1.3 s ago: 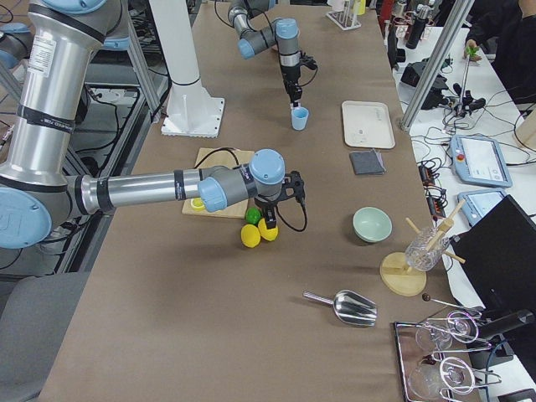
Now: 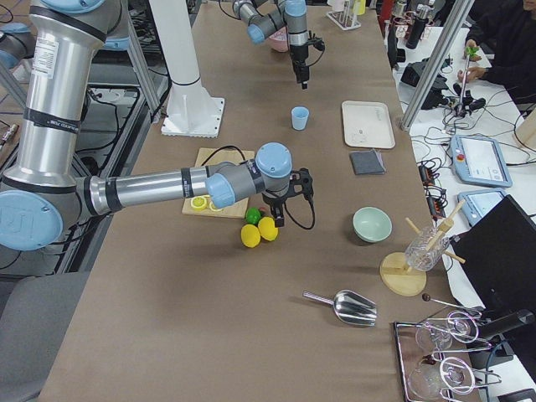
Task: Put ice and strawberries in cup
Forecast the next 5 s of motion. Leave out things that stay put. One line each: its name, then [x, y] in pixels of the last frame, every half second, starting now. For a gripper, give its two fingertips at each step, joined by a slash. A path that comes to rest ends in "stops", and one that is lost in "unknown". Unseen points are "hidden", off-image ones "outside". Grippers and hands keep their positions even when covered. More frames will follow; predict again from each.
small red strawberry: [263, 210] [263, 210] [263, 210] [263, 210] [263, 210] [265, 208] [268, 204] [274, 190] [288, 146] [294, 112] hidden
robot's left gripper: [297, 86]/[301, 91] [296, 66]/[299, 71] [301, 53]/[303, 59] [304, 46]/[306, 53] [305, 46]/[306, 53] [305, 45]/[307, 52] [305, 45]/[307, 52] [309, 40]/[310, 47] [314, 22]/[314, 30] [312, 14]/[311, 23] [310, 13]/[309, 22]
robot's right gripper: [272, 196]/[278, 222] [280, 183]/[286, 204] [268, 181]/[279, 198] [265, 194]/[276, 210] [263, 201]/[274, 216] [262, 206]/[270, 217] [262, 209]/[267, 215] [272, 188]/[276, 194] [287, 141]/[290, 147] [296, 108]/[297, 114] [304, 102]/[305, 108]

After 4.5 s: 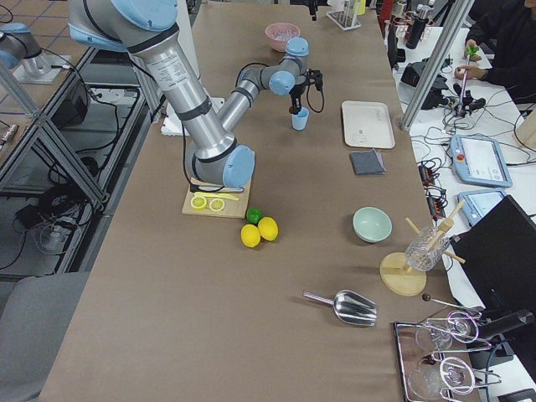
robot's left gripper: [312, 14]/[311, 23] [310, 13]/[309, 22] [310, 13]/[309, 23] [310, 14]/[309, 23] outside/[314, 5] outside outside outside outside outside outside
robot's right gripper: [295, 109]/[296, 115] [304, 102]/[305, 108] [303, 103]/[304, 109] [303, 97]/[304, 111] [309, 125]/[313, 141] [310, 179]/[318, 200] [291, 230]/[299, 256] [277, 245]/[284, 273] [278, 243]/[284, 272] [278, 246]/[284, 275] [277, 247]/[283, 277]

